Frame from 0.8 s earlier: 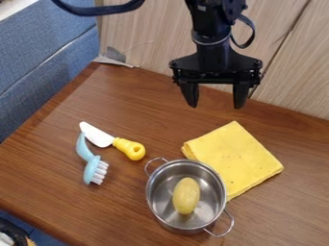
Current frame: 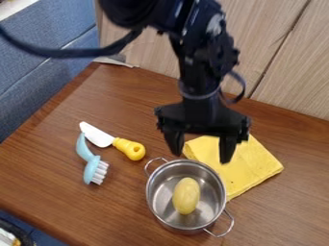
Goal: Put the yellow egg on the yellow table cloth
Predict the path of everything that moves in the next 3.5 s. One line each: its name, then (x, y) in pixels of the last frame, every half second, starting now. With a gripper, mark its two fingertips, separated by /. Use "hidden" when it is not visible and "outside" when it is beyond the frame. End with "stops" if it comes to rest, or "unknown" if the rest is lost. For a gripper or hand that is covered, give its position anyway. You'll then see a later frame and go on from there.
yellow egg: (186, 196) (184, 195) (182, 195) (191, 185) (207, 167) (224, 150) (233, 141) (232, 143)
black robot gripper: (177, 156)/(224, 163) (171, 177)/(212, 184) (164, 199)/(200, 206) (172, 197)/(205, 204) (190, 179)/(221, 186) (207, 162)/(237, 168) (216, 152)/(248, 159) (213, 155)/(250, 162)

